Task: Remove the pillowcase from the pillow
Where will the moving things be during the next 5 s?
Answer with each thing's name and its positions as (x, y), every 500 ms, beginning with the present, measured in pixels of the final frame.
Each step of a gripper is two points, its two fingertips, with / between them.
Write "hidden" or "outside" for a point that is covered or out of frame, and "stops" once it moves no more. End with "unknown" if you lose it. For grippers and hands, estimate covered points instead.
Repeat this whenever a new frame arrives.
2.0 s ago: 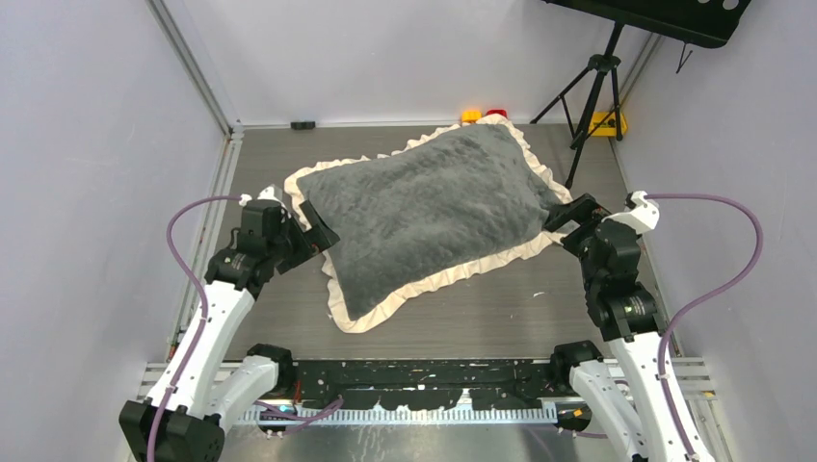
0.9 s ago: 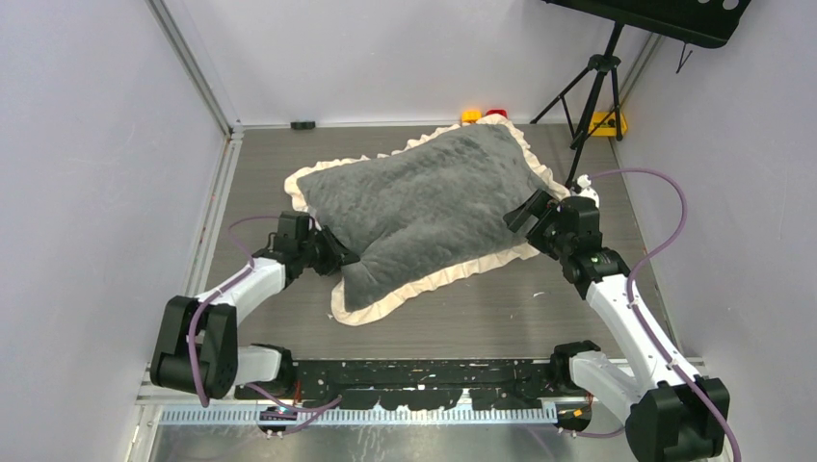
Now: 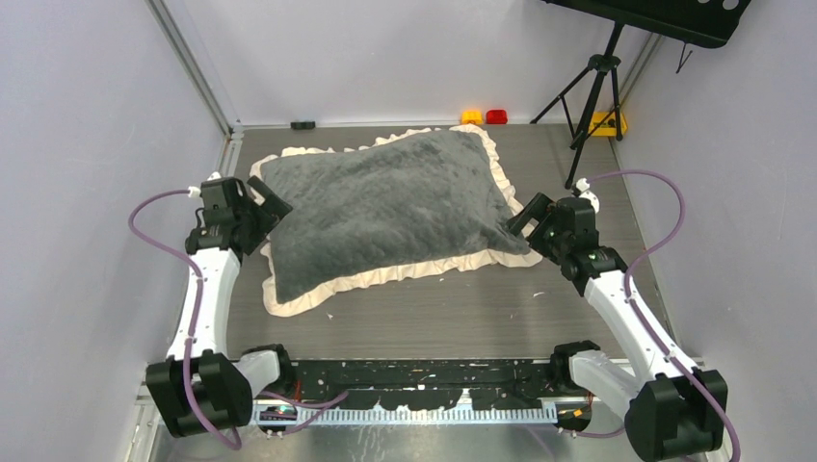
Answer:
grey and white ruffled pillowcase: (387, 216) (387, 216) (387, 216) (387, 216) (387, 216) (391, 216) (413, 216) (437, 198) stops
robot's left gripper: (264, 235)/(289, 207) (268, 270)/(292, 240) (289, 280)/(309, 249) (289, 280)/(308, 249) (284, 282)/(305, 251) (277, 292)/(295, 259) (316, 294)/(334, 266) (328, 241)/(352, 217) (301, 280)/(330, 257) (309, 285)/(339, 265) (317, 269)/(339, 260)
robot's right gripper: (510, 223)/(538, 242) (526, 226)/(554, 250) (523, 227)/(550, 250) (529, 235)/(553, 256) (528, 253)/(537, 259) (554, 228)/(555, 228) (576, 223)/(576, 223) (576, 235)/(577, 236) (571, 235)/(571, 236) stops

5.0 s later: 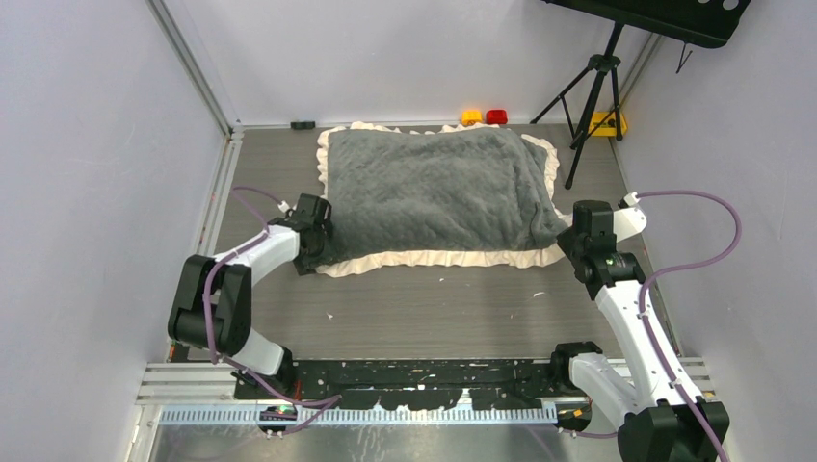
grey and white ruffled pillowcase: (439, 197) (440, 194) (444, 188) (428, 232) (412, 276) (412, 267) (412, 264) (400, 261) (384, 255) stops
cream pillow with yellow band: hidden hidden hidden hidden (403, 277) (403, 263) (403, 259) (392, 254) (378, 247) (377, 246) (372, 243)
robot's left gripper: (316, 270)/(339, 260) (332, 256)/(333, 255) (310, 192)/(312, 192) (234, 152)/(235, 151) (279, 152)/(305, 135) (310, 200)/(342, 180) (336, 271)/(363, 249) (308, 244)/(334, 219) (371, 237)/(409, 242) (410, 257)/(445, 272) (425, 268)/(433, 271)
robot's right gripper: (567, 235)/(568, 236) (567, 235)/(567, 236) (575, 180)/(576, 181) (637, 134)/(638, 134) (548, 114)/(575, 141) (532, 162)/(558, 186) (504, 244)/(524, 266) (443, 246)/(463, 261) (454, 246)/(472, 255) (466, 267)/(475, 271) (477, 290)/(480, 291)

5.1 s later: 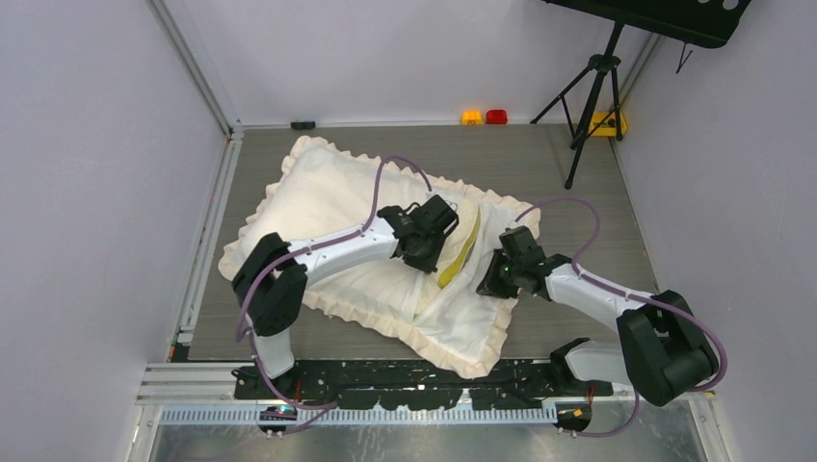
cream pillow with yellow band: (371, 243) (369, 237) (367, 231) (366, 230) (367, 229) (372, 225) (373, 226) (374, 228) (375, 231) (387, 233) (406, 233)
robot's left gripper: (427, 268)/(429, 269) (427, 256)/(428, 256) (423, 234)/(424, 234) (422, 232)/(423, 231) (425, 227)/(426, 226) (427, 218)/(428, 218) (428, 225)/(429, 225) (425, 226)/(426, 226) (396, 236)/(415, 237) (380, 235)/(383, 235) (371, 241)/(379, 242)
robot's right gripper: (478, 290)/(481, 291) (462, 263)/(480, 270) (457, 269)/(475, 278) (452, 256)/(475, 264) (450, 259)/(460, 264) (455, 273)/(475, 280) (455, 226)/(477, 239) (441, 216)/(451, 228) (451, 230)/(451, 230) (457, 232)/(458, 232) (489, 230)/(489, 230)

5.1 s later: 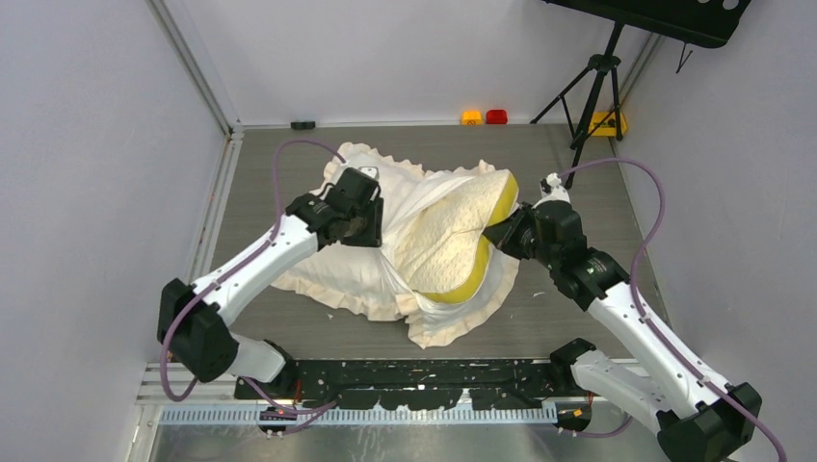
grey and white ruffled pillowcase: (393, 248) (395, 246) (396, 242) (397, 239) (402, 239) (403, 241) (397, 243) (393, 244) (391, 248) (388, 250) (374, 253)
cream pillow with yellow band: (411, 234) (407, 232) (413, 225) (422, 218) (423, 217) (416, 223) (410, 228) (408, 229) (402, 228) (390, 223) (375, 216)
robot's left gripper: (365, 240)/(379, 241) (385, 282)/(412, 288) (402, 301)/(425, 305) (369, 290)/(371, 289) (354, 263)/(378, 260) (391, 234)/(427, 245) (414, 240)/(450, 257) (420, 248)/(422, 249) (384, 238)/(386, 238) (363, 223)/(365, 224) (330, 208)/(333, 209)
robot's right gripper: (488, 231)/(488, 231) (473, 226)/(473, 226) (464, 214)/(464, 214) (490, 200)/(491, 200) (480, 195)/(480, 195) (453, 213)/(454, 213) (447, 221)/(447, 222) (446, 223)/(461, 228) (484, 210)/(513, 217) (487, 220)/(519, 229) (458, 198)/(484, 203)

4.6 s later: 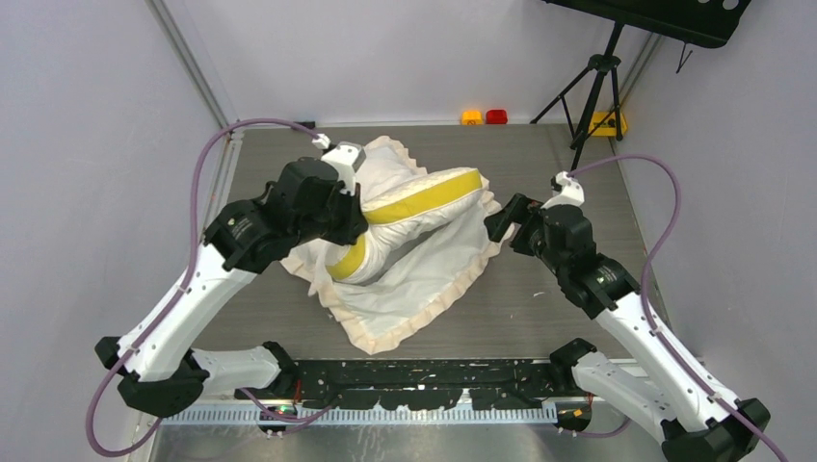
grey and white ruffled pillowcase: (387, 249) (371, 254) (361, 255) (353, 258) (347, 261) (341, 267) (338, 271) (340, 267) (341, 265) stops
cream pillow with yellow band: (388, 221) (372, 215) (362, 212) (355, 212) (350, 213) (347, 215) (349, 213) (371, 231) (380, 243) (397, 262) (411, 274)
robot's left gripper: (363, 223)/(365, 223) (330, 208)/(332, 209) (319, 206)/(321, 206) (309, 206)/(311, 207) (303, 208)/(306, 209) (297, 211)/(299, 211) (305, 208)/(307, 209) (355, 196)/(357, 196) (373, 209)/(413, 219) (414, 240)/(441, 242) (392, 205)/(427, 210)
robot's right gripper: (487, 220)/(519, 229) (457, 197)/(483, 202) (434, 185)/(447, 183) (434, 182)/(442, 177) (416, 199)/(433, 187) (410, 210)/(424, 208) (434, 200)/(461, 201) (475, 172)/(506, 181) (500, 193)/(534, 205) (491, 213)/(524, 224) (482, 221)/(515, 231)

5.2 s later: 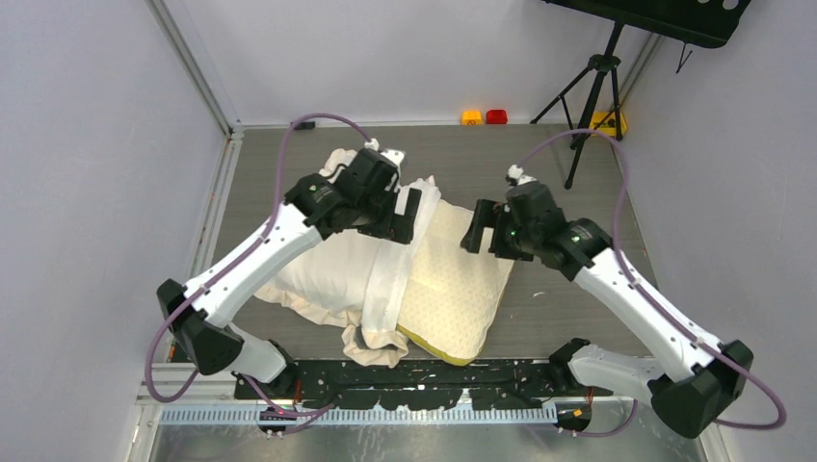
grey and white ruffled pillowcase: (347, 260) (348, 260) (349, 256) (360, 253) (375, 255) stops
cream pillow with yellow band: (411, 274) (410, 274) (419, 259) (439, 251) stops
robot's left gripper: (371, 224)/(411, 234) (362, 240)/(395, 249) (364, 251)/(365, 251) (328, 241)/(328, 241) (310, 244)/(336, 229) (309, 279)/(338, 259) (323, 301)/(345, 274) (311, 288)/(326, 263) (298, 294)/(316, 264) (294, 310)/(308, 276) (288, 314)/(300, 281)
robot's right gripper: (463, 244)/(498, 249) (455, 272)/(492, 269) (476, 262)/(477, 262) (521, 234)/(522, 234) (497, 222)/(525, 234) (494, 230)/(529, 243) (504, 271)/(537, 287) (504, 276)/(518, 284) (511, 275)/(512, 275) stops

